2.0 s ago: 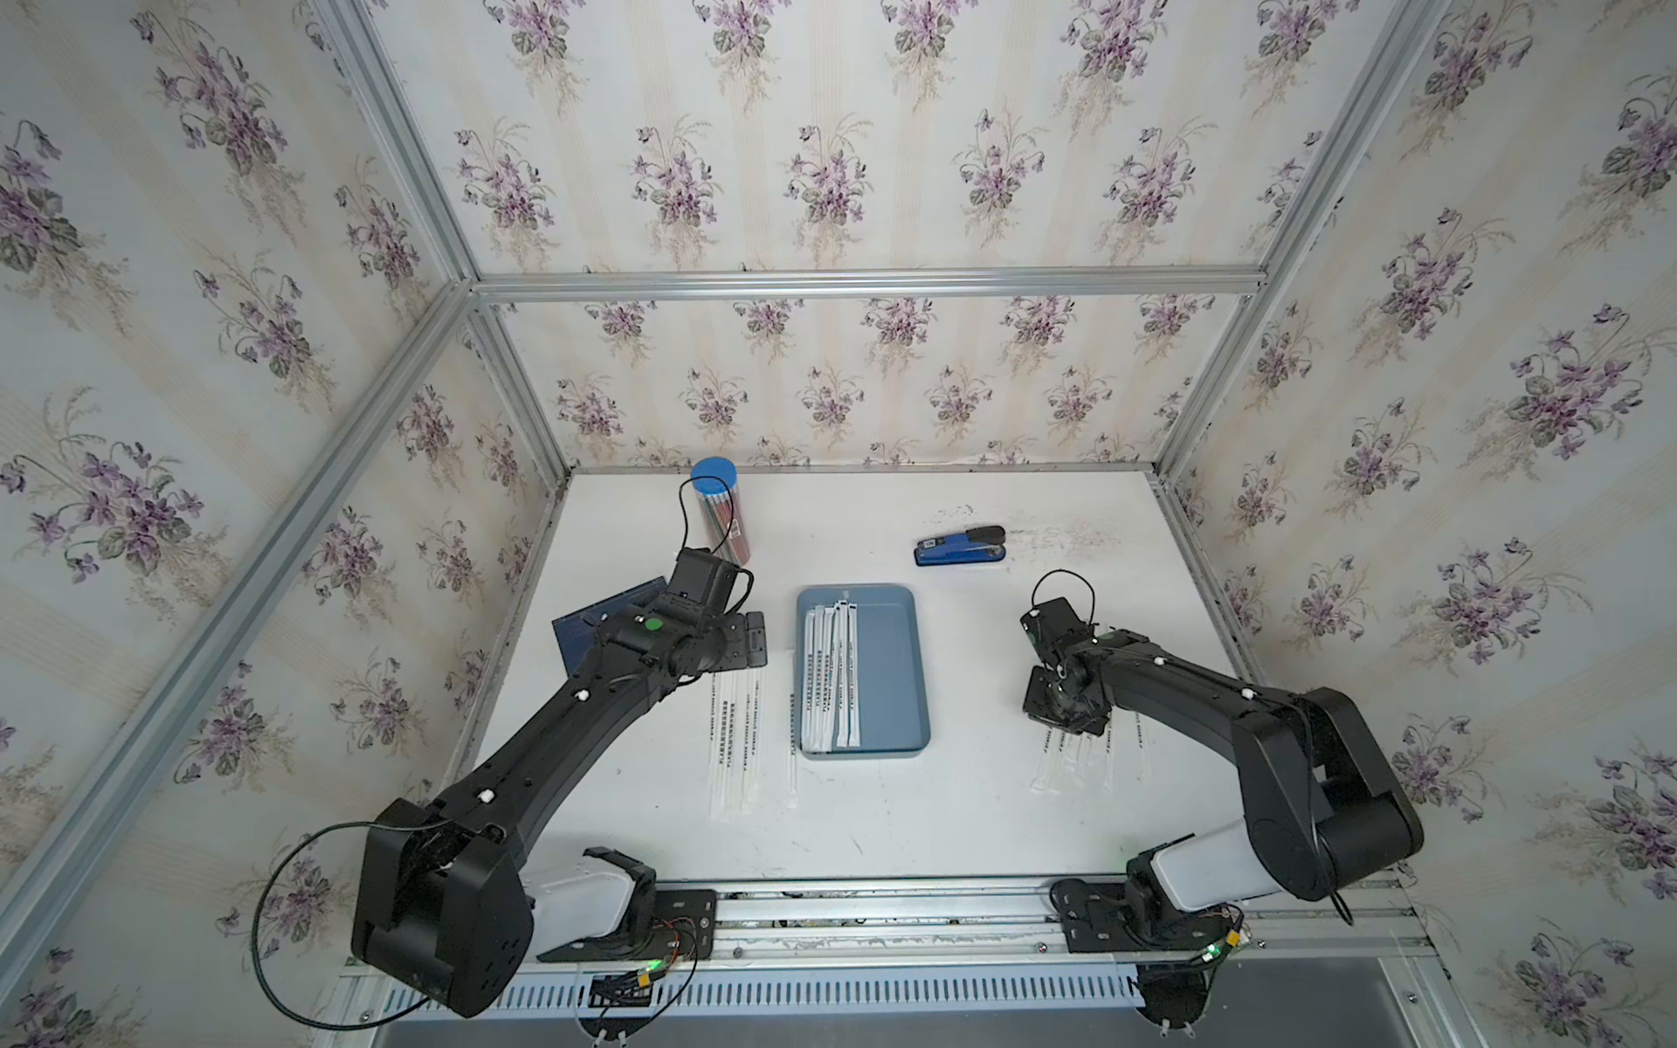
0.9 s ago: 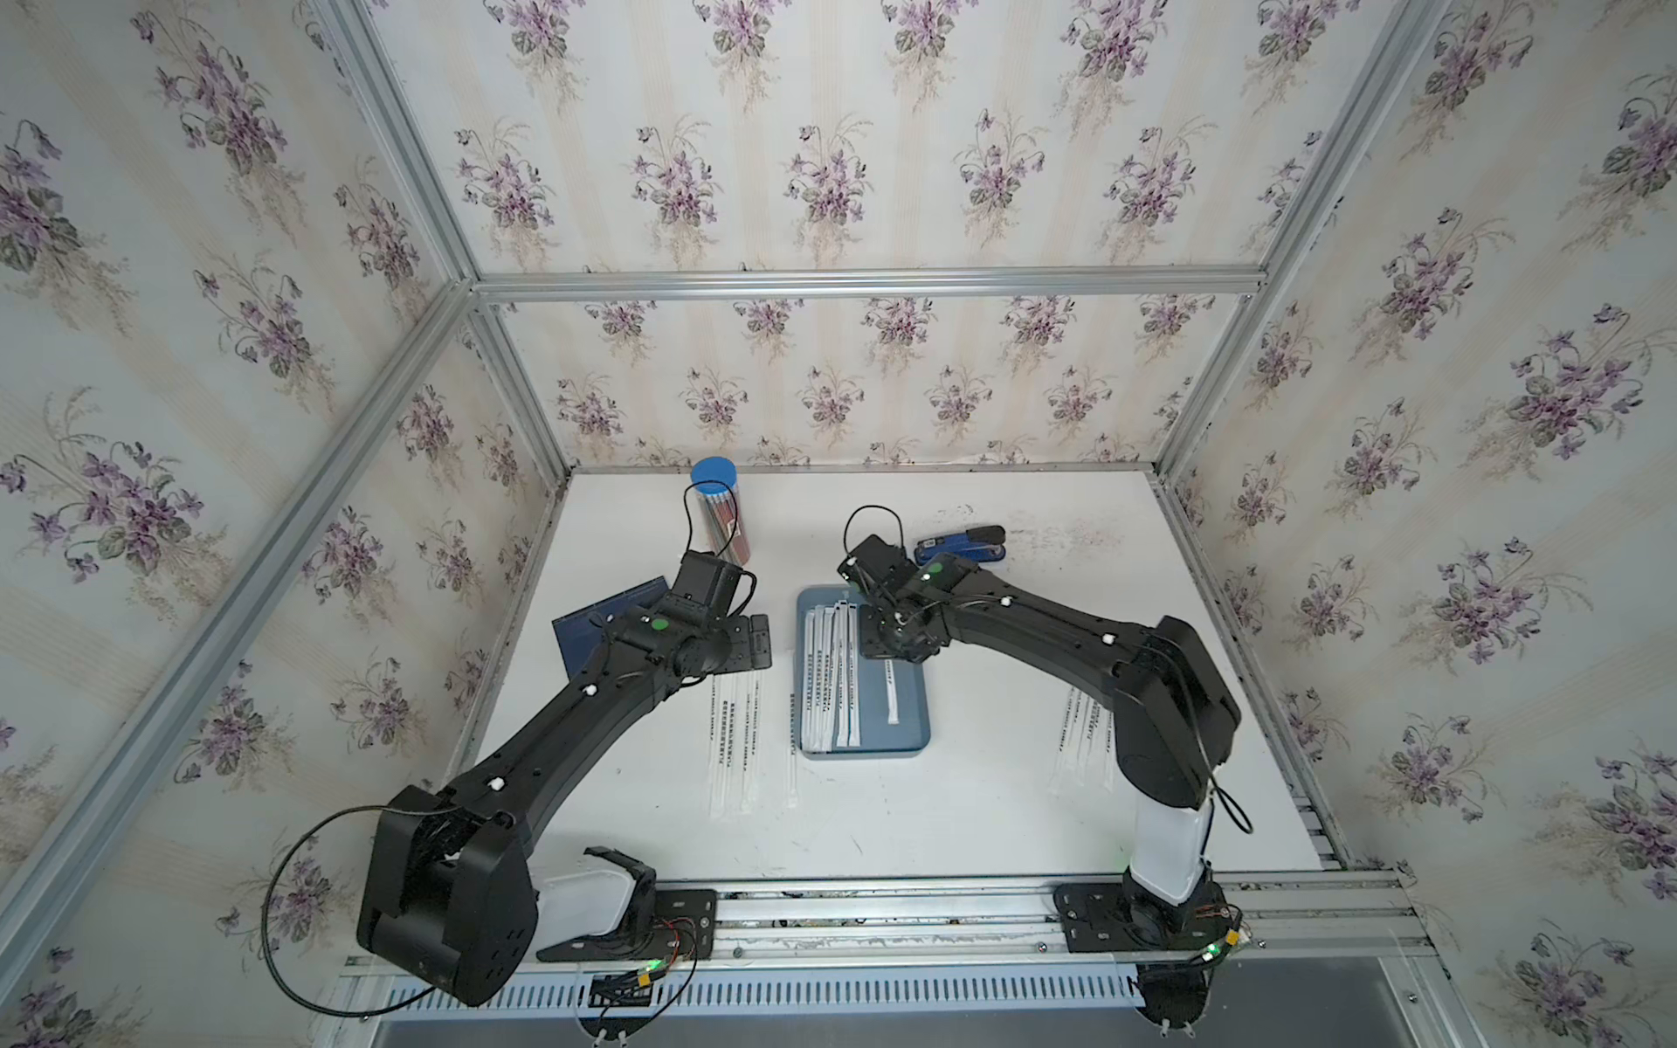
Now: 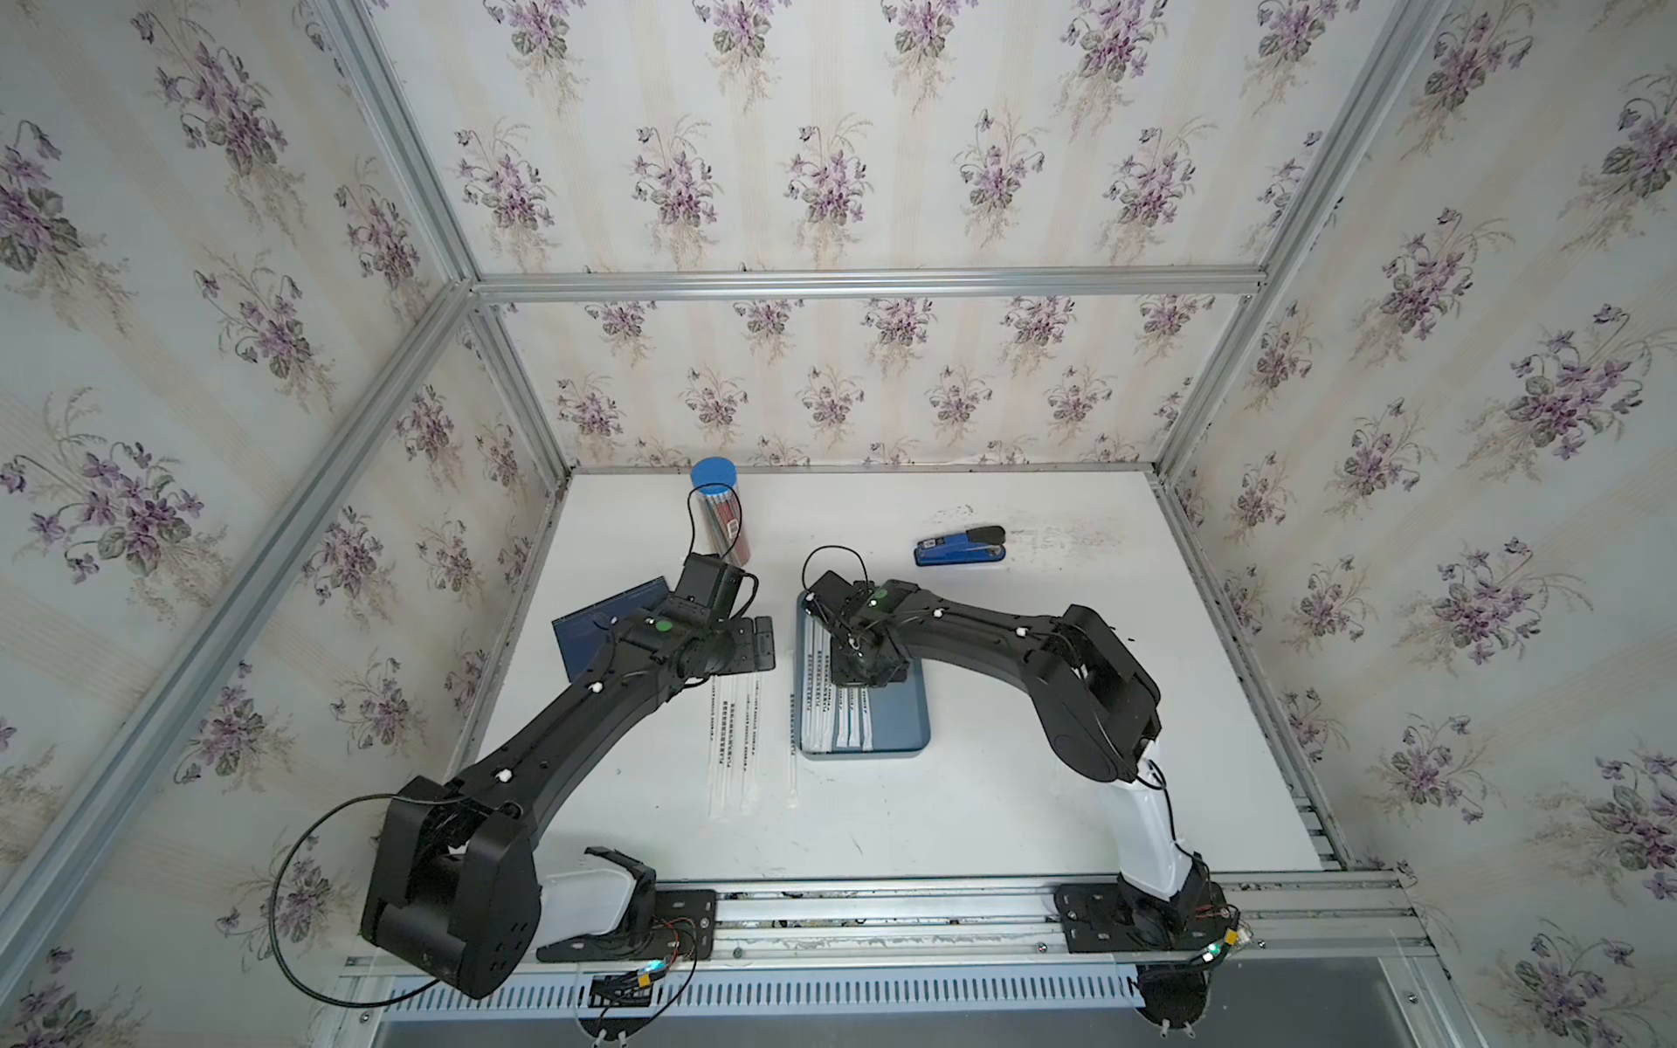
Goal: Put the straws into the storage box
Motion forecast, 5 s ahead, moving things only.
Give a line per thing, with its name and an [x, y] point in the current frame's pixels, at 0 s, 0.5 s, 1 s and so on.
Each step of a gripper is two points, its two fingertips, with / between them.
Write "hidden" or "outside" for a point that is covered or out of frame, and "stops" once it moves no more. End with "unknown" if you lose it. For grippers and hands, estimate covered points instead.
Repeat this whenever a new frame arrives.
paper-wrapped straw: [715, 728] [715, 728] [715, 728] [715, 728] [714, 728] [708, 728] [704, 723] [702, 715] [794, 681] [899, 681] [880, 676]
robot's left gripper: [701, 652]/[766, 645] [702, 651]/[765, 645] [682, 681]/[721, 674] [685, 700]/[709, 696] [694, 702]/[717, 698] [700, 702]/[712, 701] [705, 701]/[708, 701] [701, 680]/[704, 679] [829, 653]/[832, 652] [896, 670]/[898, 670] [879, 666]/[882, 665]
robot's right gripper: [860, 676]/[863, 676] [856, 674]/[864, 674] [860, 651]/[872, 651] [861, 658]/[872, 658] [860, 658]/[872, 658] [861, 657]/[872, 657] [862, 654]/[874, 654] [864, 651]/[875, 651] [936, 615]/[947, 617] [950, 626]/[961, 628] [949, 626]/[960, 628]

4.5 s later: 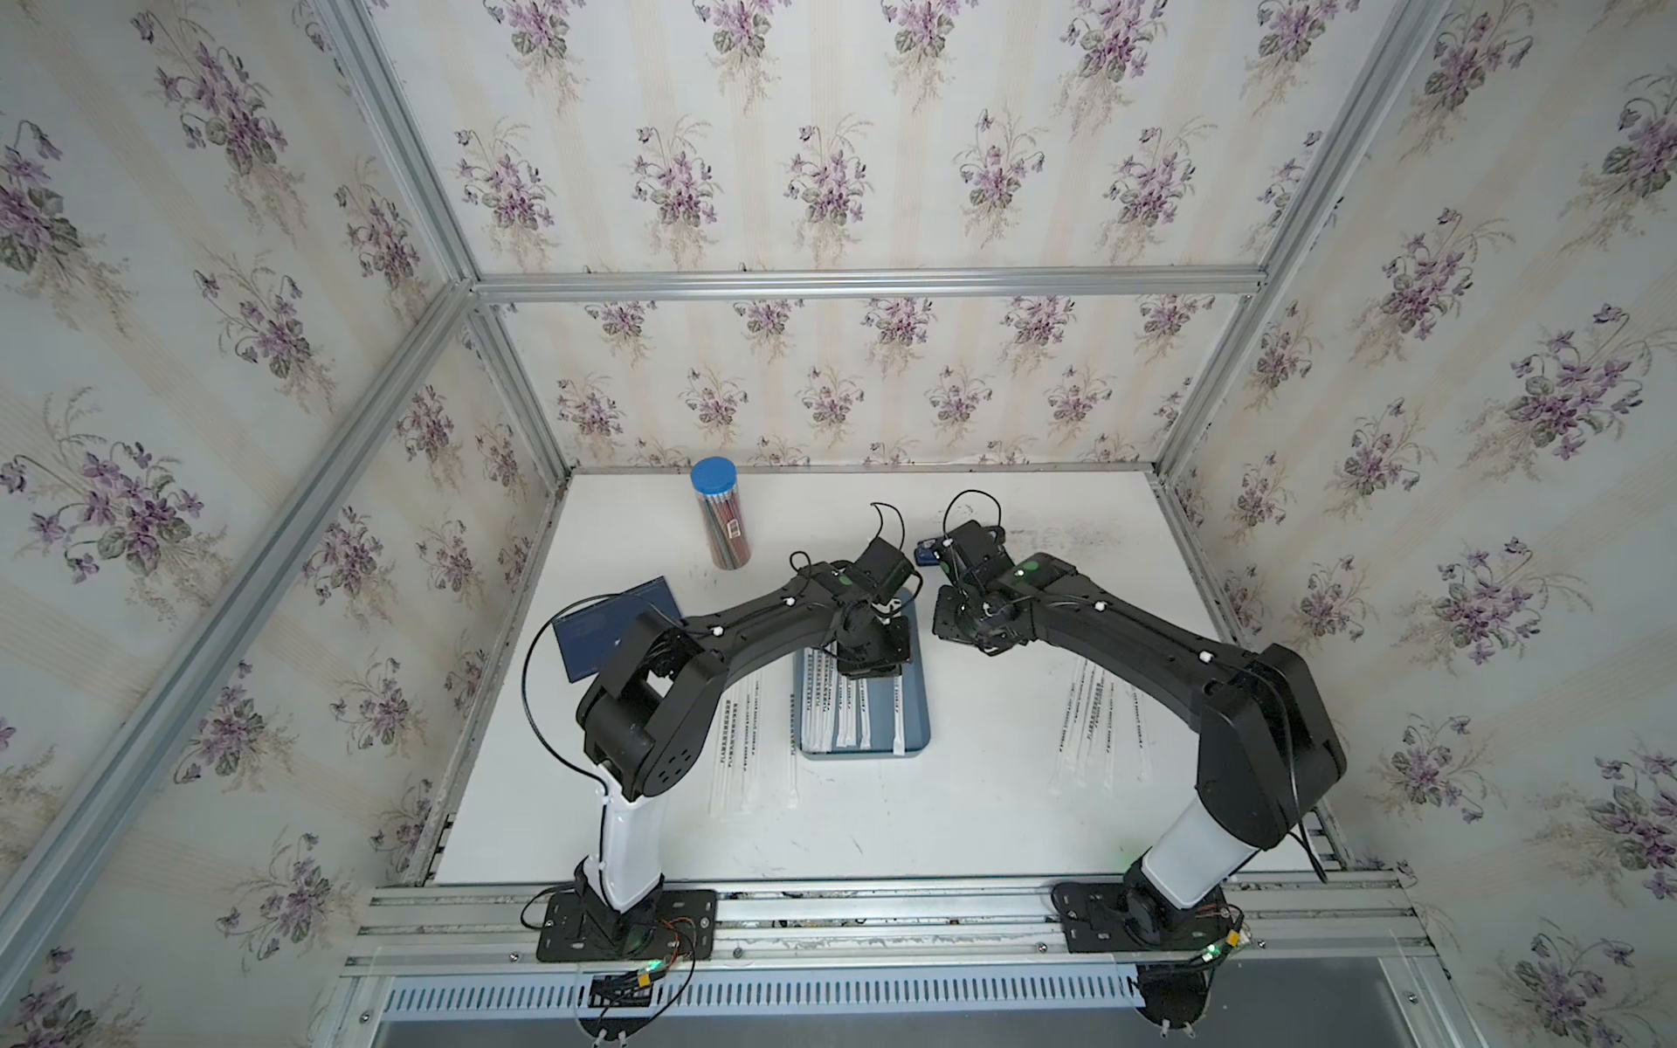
paper-wrapped straw: [1066, 720] [1066, 720] [1066, 720] [1066, 720] [1066, 720] [1066, 720] [1066, 720] [1026, 706] [958, 682] [907, 671] [883, 677]
robot's left gripper: [896, 670]/[898, 670] [879, 666]/[882, 665] [870, 672]/[874, 671] [868, 672]/[877, 671] [812, 634]/[850, 634] [672, 626]/[745, 625] [691, 634]/[761, 633] [701, 637]/[770, 634] [705, 624]/[773, 625] [686, 636]/[753, 631] [688, 644]/[753, 636]
robot's right gripper: [950, 626]/[961, 628] [949, 626]/[960, 628] [947, 627]/[957, 629] [945, 624]/[955, 626] [953, 630]/[964, 632] [1056, 694]/[1068, 698] [1064, 709]/[1073, 712] [1064, 709]/[1068, 710] [999, 664]/[1001, 664] [876, 652]/[879, 651] [871, 671]/[873, 671]

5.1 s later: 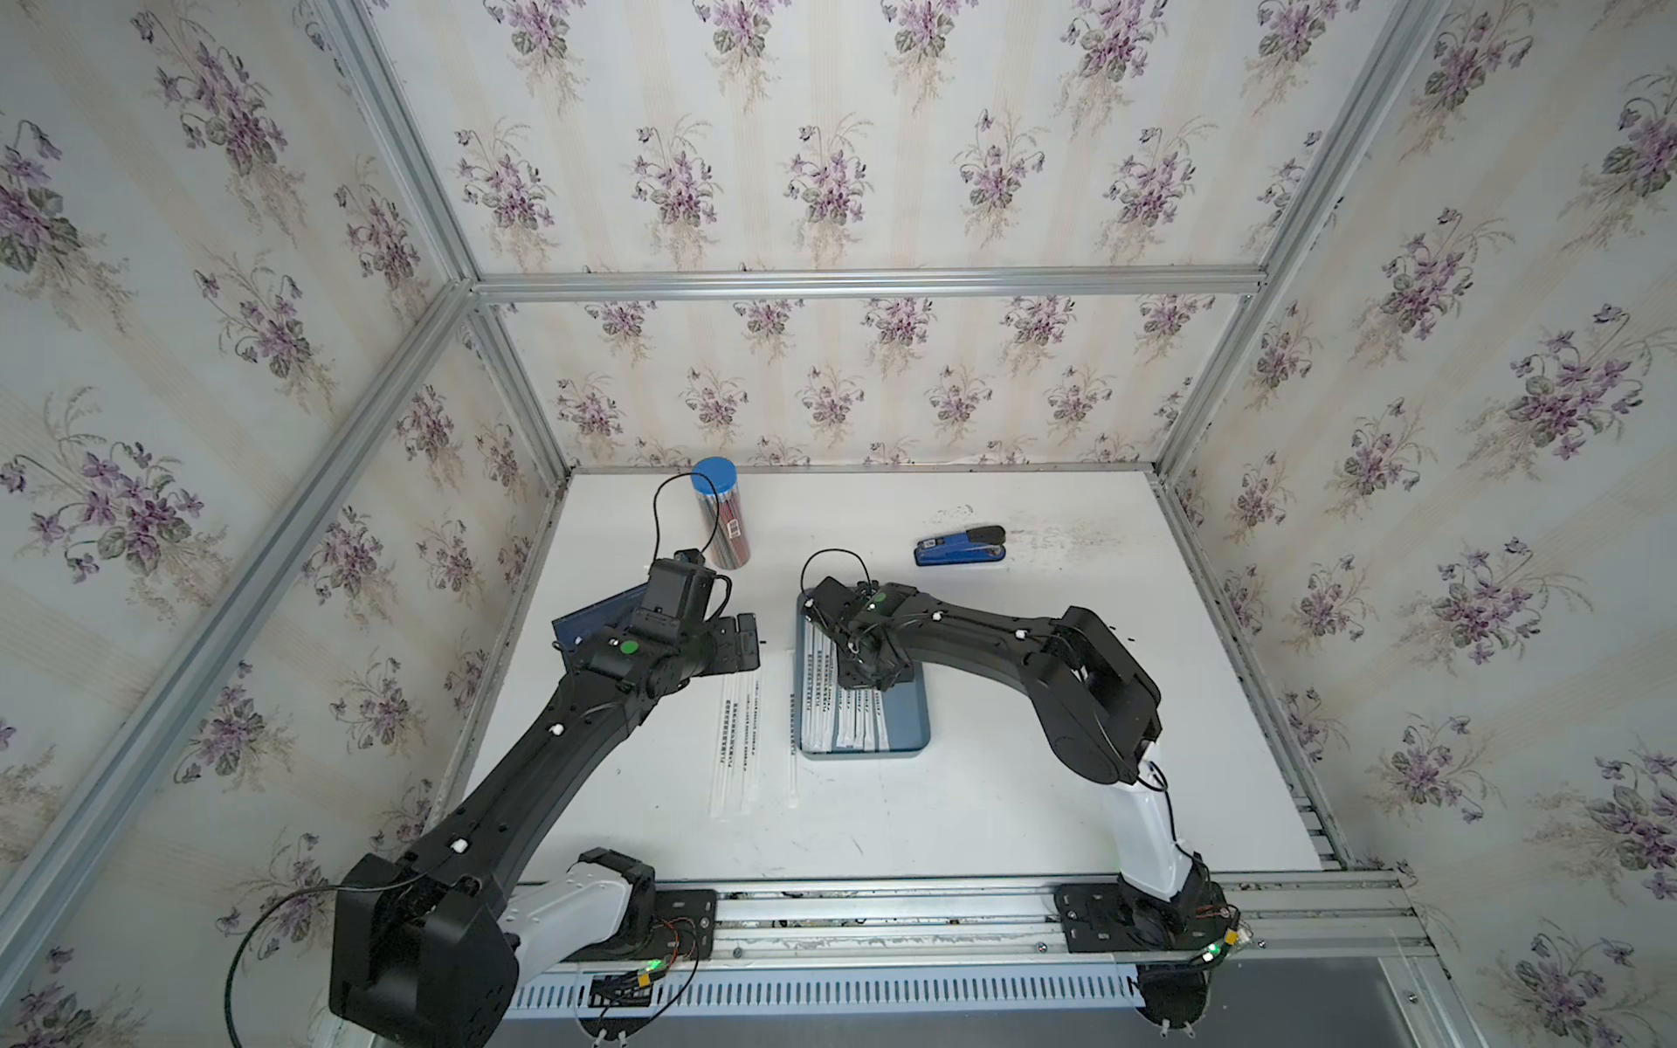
paper-wrapped straw: [723, 739] [723, 739] [723, 739] [721, 739] [713, 739] [711, 737] [788, 699] [865, 666] [886, 669] stops
robot's left gripper: [688, 645]/[754, 637] [687, 647]/[744, 639] [689, 712]/[713, 705] [705, 734]/[728, 727] [709, 740]/[727, 736] [711, 738]/[716, 738] [716, 678]/[721, 677] [872, 649]/[877, 648] [892, 660]/[898, 659] stops
robot's right gripper: [873, 674]/[875, 674] [868, 667]/[876, 666] [865, 641]/[876, 641] [870, 648]/[880, 648] [871, 648]/[882, 647] [873, 647]/[883, 646] [894, 622]/[905, 623] [975, 606]/[986, 609] [976, 617]/[986, 619] stops

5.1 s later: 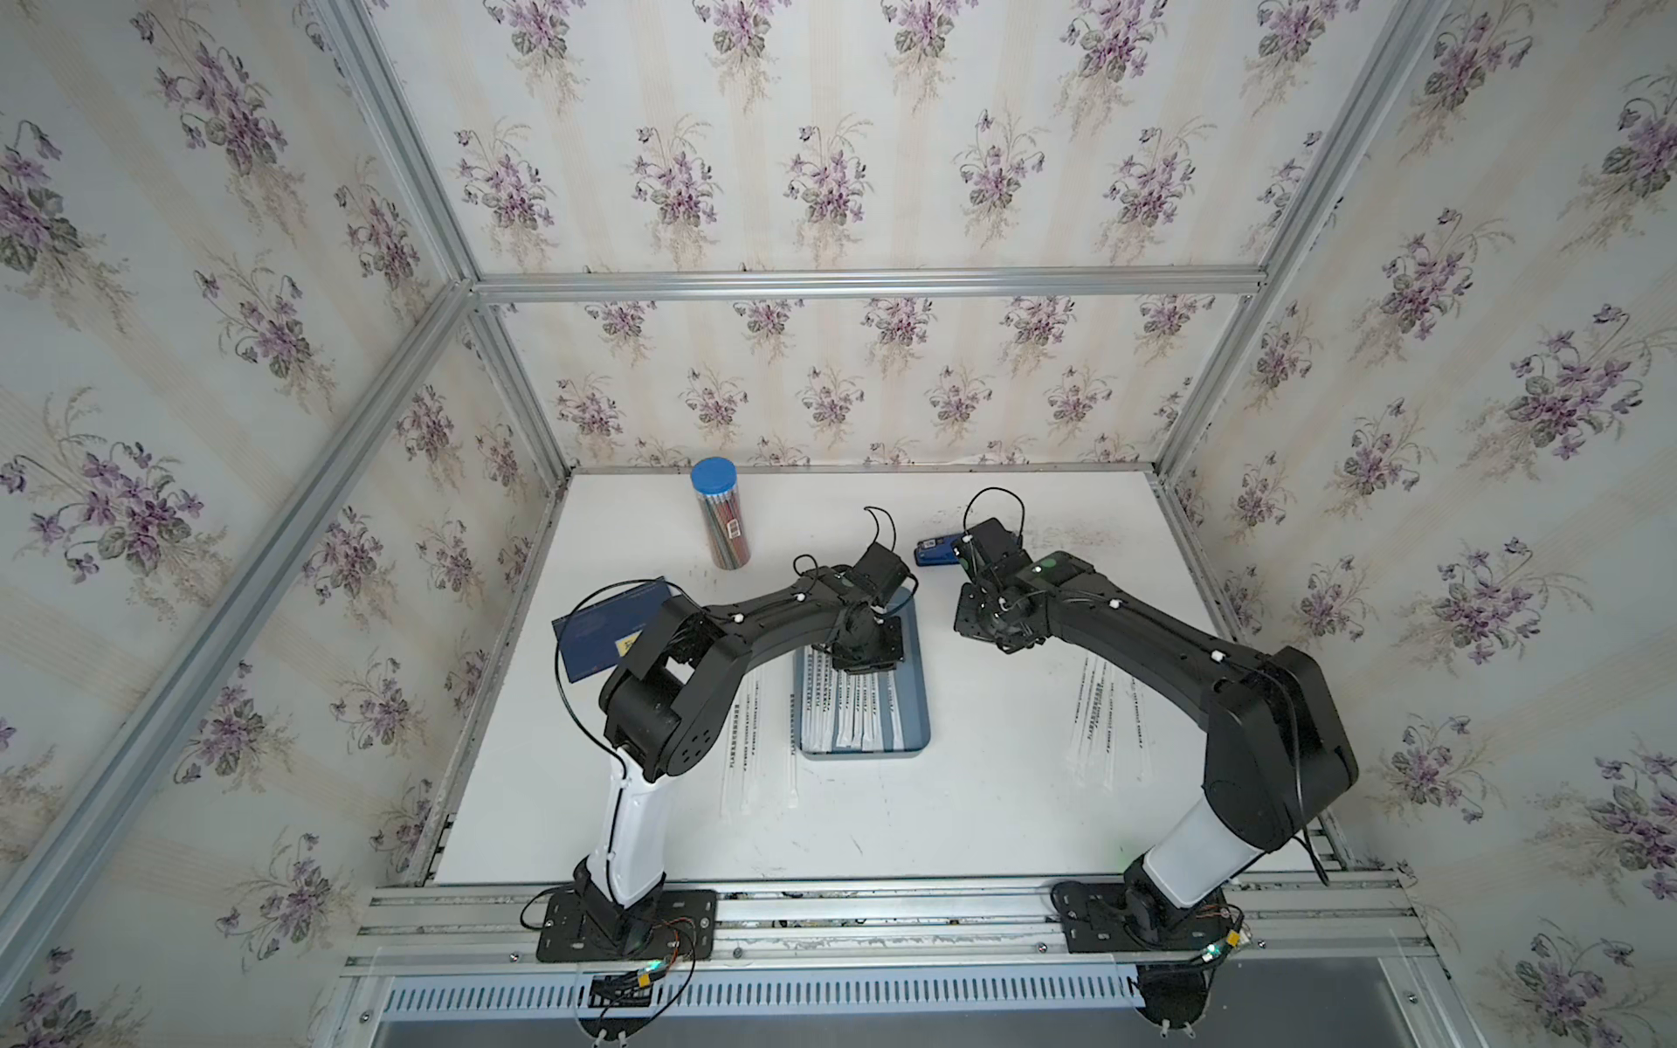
paper-wrapped straw: [734, 736] [734, 736] [734, 736] [734, 736] [734, 736] [734, 736] [734, 736] [734, 736] [725, 733] [754, 709] [839, 666]
robot's left gripper: [881, 667]/[894, 665] [870, 639]/[884, 639] [719, 604]/[789, 603] [675, 656]/[744, 649] [659, 679]/[727, 667] [666, 678]/[731, 666] [692, 704]/[723, 698] [716, 728]/[738, 726] [721, 734]/[731, 733] [726, 706]/[728, 706] [847, 638]/[851, 638]
robot's right gripper: [976, 624]/[986, 626] [980, 625]/[990, 628] [1061, 677]/[1071, 681] [883, 664]/[895, 665] [880, 691]/[896, 692] [875, 692]/[890, 694] [873, 664]/[889, 665] [883, 661]/[899, 662] [886, 662]/[902, 663] [886, 653]/[902, 654] [940, 614]/[955, 618]

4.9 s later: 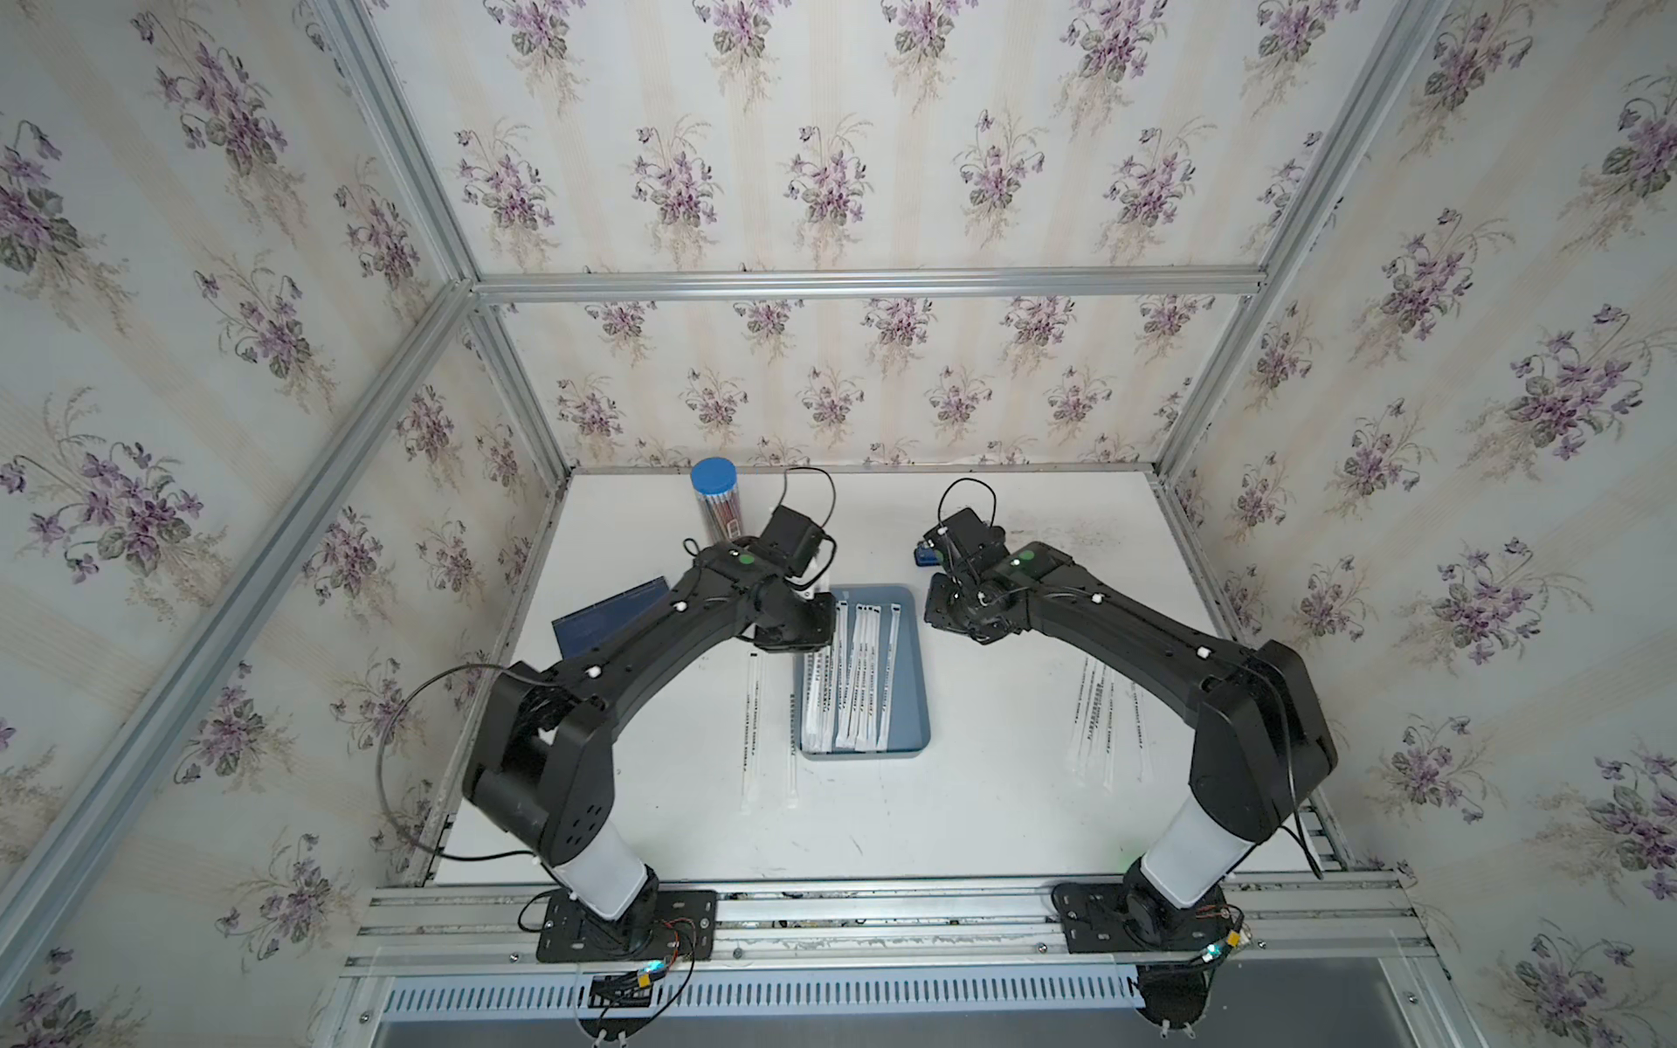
paper-wrapped straw: [820, 668] [890, 669] [891, 675] [886, 676] stops
paper-wrapped straw: [1080, 700] [1080, 700] [1080, 700] [1080, 700] [1080, 700] [1080, 700] [1080, 700] [1080, 700] [1080, 700] [1067, 695] [1041, 690]
paper-wrapped straw: [1090, 710] [1090, 710] [1090, 710] [1090, 710] [1090, 710] [1090, 710] [1090, 710] [1090, 710] [1090, 710] [1074, 707] [1053, 703]
robot's left gripper: [823, 642]/[826, 641] [906, 656]/[909, 656] [903, 666]/[906, 666] [900, 668]/[904, 668] [892, 664]/[897, 664] [880, 645]/[895, 644] [768, 612]/[831, 620] [714, 633]/[778, 636] [722, 637]/[785, 639] stops
robot's right gripper: [936, 615]/[951, 619] [956, 623]/[971, 627] [954, 623]/[969, 627] [954, 623]/[969, 627] [954, 625]/[969, 628] [973, 628]/[988, 632] [1083, 684]/[1098, 691] [1081, 697]/[1092, 701] [1077, 686]/[1089, 692] [1075, 688]/[1082, 691] [1011, 678]/[1022, 680]

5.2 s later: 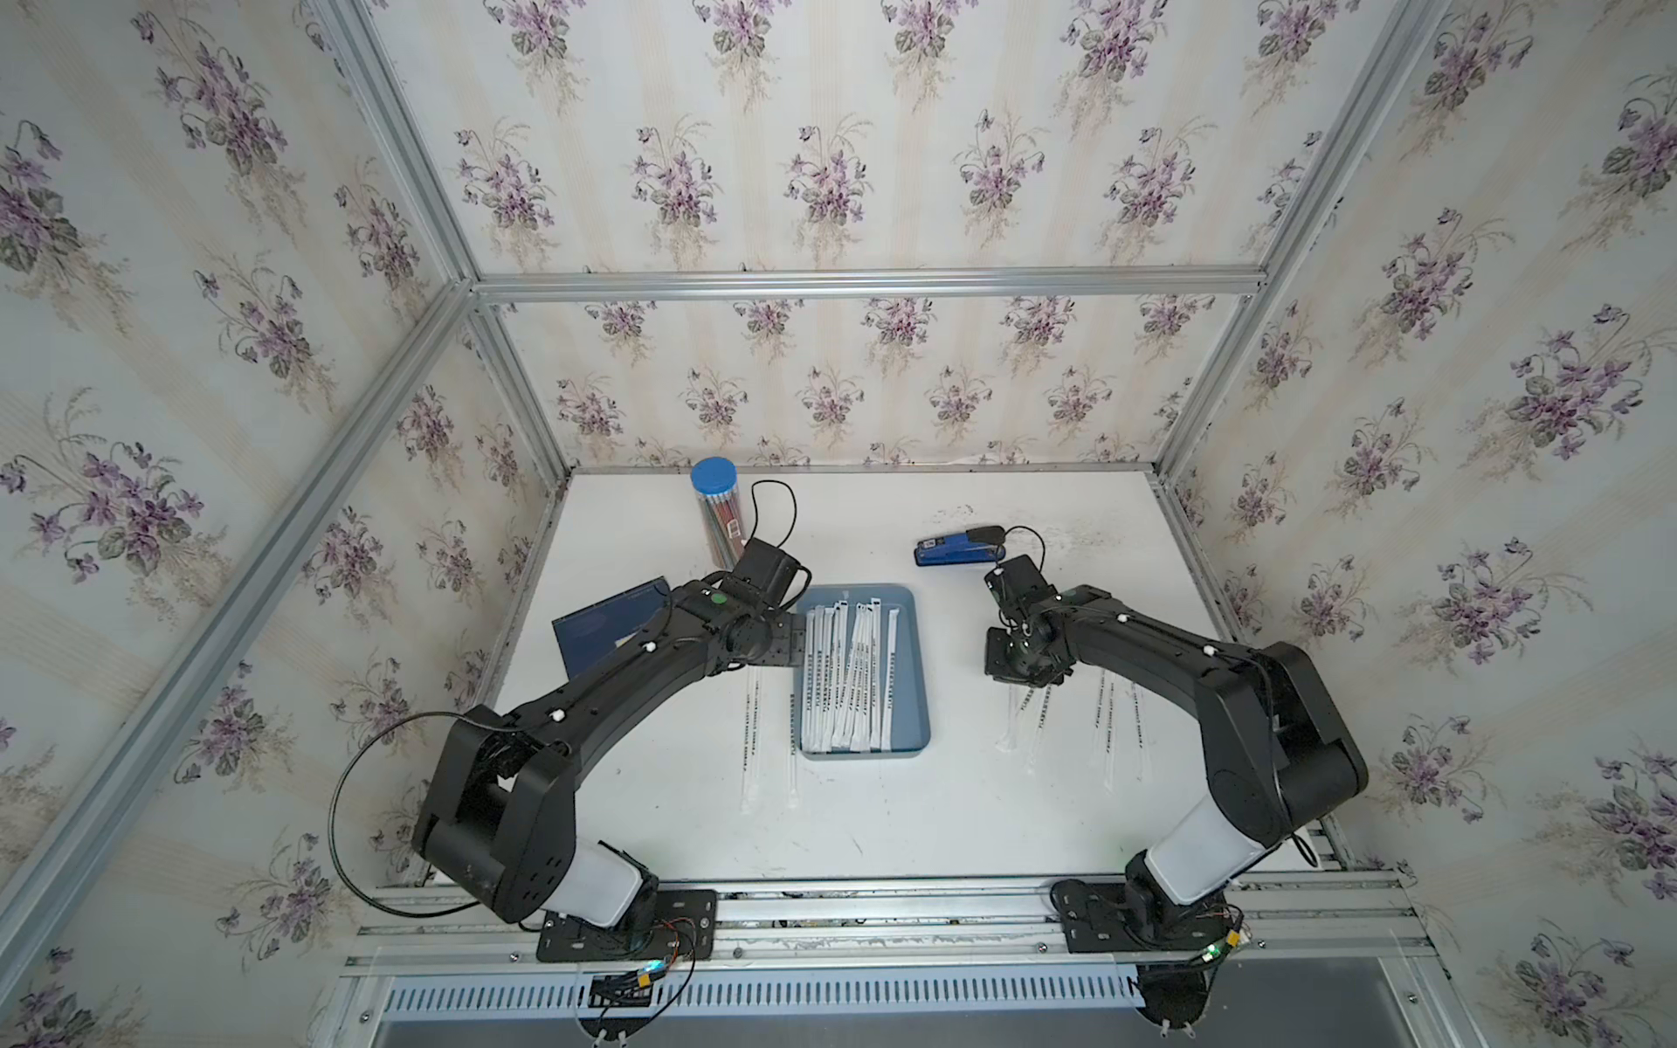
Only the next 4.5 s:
robot's left gripper: [732, 642]/[792, 644] [732, 645]/[792, 647] [718, 655]/[777, 654] [716, 671]/[774, 667] [724, 674]/[780, 670] [727, 675]/[783, 670] [729, 676]/[784, 670] [729, 677]/[778, 672] [721, 697]/[768, 693] [722, 698]/[768, 693]
robot's right gripper: [1000, 672]/[1015, 674] [1007, 681]/[1018, 682] [976, 644]/[976, 644] [881, 662]/[881, 662] [897, 680]/[897, 680] [892, 675]/[892, 675] [885, 673]/[890, 674] [890, 660]/[898, 660] stops

